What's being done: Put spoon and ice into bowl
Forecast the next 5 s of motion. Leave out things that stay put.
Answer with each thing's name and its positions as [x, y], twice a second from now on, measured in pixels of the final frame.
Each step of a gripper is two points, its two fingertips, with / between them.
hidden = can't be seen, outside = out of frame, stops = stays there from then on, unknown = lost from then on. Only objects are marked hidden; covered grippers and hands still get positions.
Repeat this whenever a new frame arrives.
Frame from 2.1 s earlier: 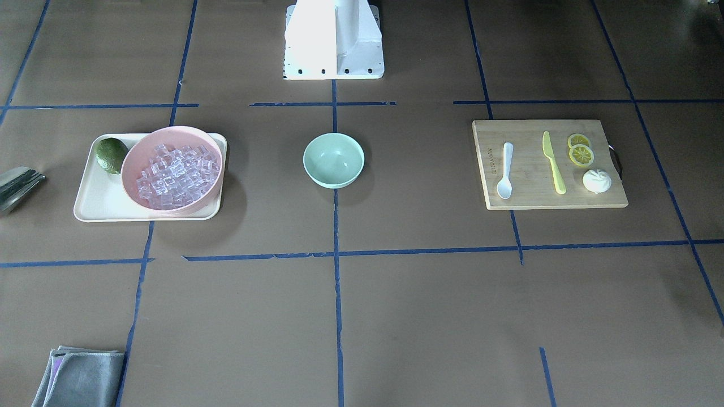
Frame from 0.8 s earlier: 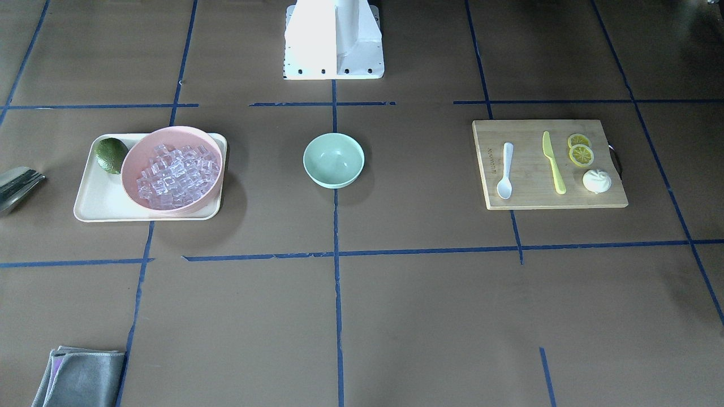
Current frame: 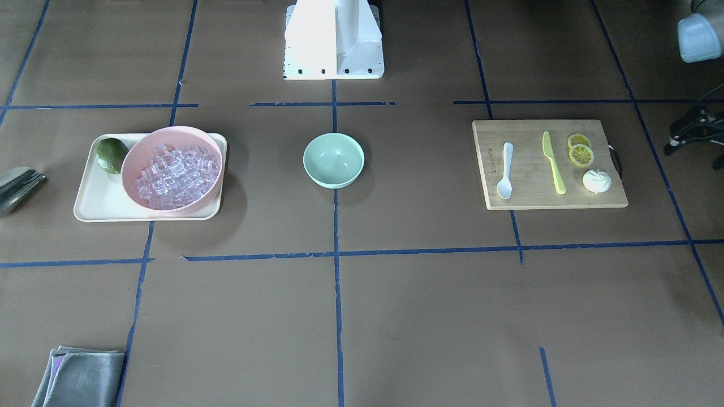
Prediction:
white plastic spoon: [506, 173] [506, 173] [506, 173] [506, 173] [506, 173] [506, 173] [506, 173] [506, 173] [506, 173] [479, 171] [440, 167]
robot's left gripper: [677, 170]/[634, 158] [597, 177]/[558, 169] [551, 178]/[513, 170] [532, 178]/[499, 170] [523, 176]/[494, 168] [520, 175]/[493, 167] [518, 175]/[495, 168] [518, 175]/[496, 169] [509, 174]/[503, 173] [498, 173]/[493, 172] [457, 176]/[451, 175]

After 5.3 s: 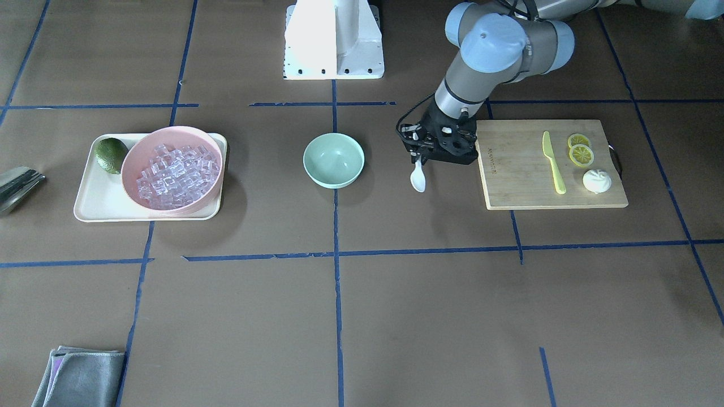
white plastic spoon: [419, 165] [370, 151] [338, 143] [336, 147] stops
robot's left gripper: [418, 164]/[411, 163] [356, 142]/[349, 140] [341, 144]/[330, 141] [361, 148]/[324, 139] [450, 162]/[412, 149] [628, 176]/[588, 159] outside outside stops
robot's right gripper: outside outside outside outside outside outside outside outside [37, 156]/outside [138, 161]/[91, 175] [184, 156]/[141, 170]

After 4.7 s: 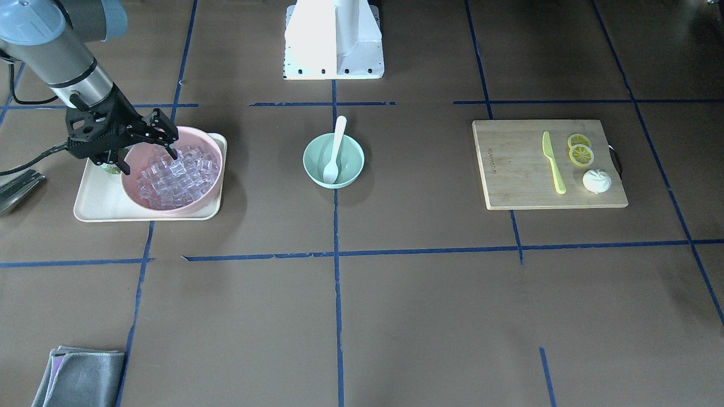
clear ice cube: [182, 168] [182, 168] [182, 168] [182, 168] [197, 170] [235, 170] [276, 162] [318, 154] [328, 157] stops
robot's right gripper: [167, 158]/[123, 172] [191, 156]/[149, 170] [193, 160]/[159, 172] [190, 165]/[177, 170] [192, 168]/[180, 172] [239, 169]/[227, 170] [315, 156]/[303, 156] [333, 153]/[322, 153] [335, 155]/[319, 154] [343, 157]/[304, 156] [280, 193]/[235, 196]

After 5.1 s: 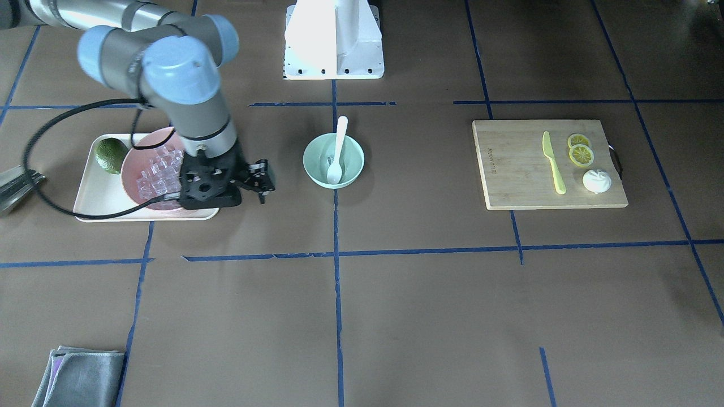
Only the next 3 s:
robot's right gripper: [245, 203]/[197, 207] [90, 207]/[33, 219] outside outside outside stops

